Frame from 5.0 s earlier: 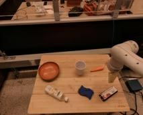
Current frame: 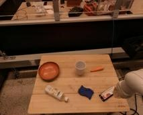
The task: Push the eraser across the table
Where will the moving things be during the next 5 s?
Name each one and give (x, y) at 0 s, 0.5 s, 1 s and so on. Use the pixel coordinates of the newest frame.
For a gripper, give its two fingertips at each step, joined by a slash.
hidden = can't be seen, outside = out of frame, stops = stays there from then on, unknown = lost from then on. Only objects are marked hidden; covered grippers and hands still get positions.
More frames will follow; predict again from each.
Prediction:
robot's right gripper: (115, 96)/(114, 95) (114, 98)/(113, 97) (112, 100)/(112, 99) (111, 102)/(110, 101) (108, 102)/(108, 100) (105, 102)/(105, 101) (103, 102)/(102, 100) (101, 101)/(101, 99) (99, 99)/(99, 98) (98, 98)/(97, 97) (96, 97)/(95, 96)

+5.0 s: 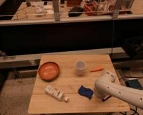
robot's right gripper: (96, 97)/(95, 96) (94, 97)/(94, 96) (93, 96)/(93, 95) (92, 95)/(92, 94) (91, 94)/(91, 93) (91, 93)/(91, 92) (91, 92)/(91, 91) (91, 91)/(91, 90) (91, 91)/(90, 89) (90, 90)/(90, 89) (89, 90)/(89, 89)

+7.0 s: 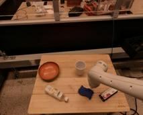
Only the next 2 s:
robot's right gripper: (90, 87)/(90, 86) (106, 85)/(106, 84) (119, 86)/(118, 85) (119, 94)/(118, 93) (112, 97)/(112, 96)

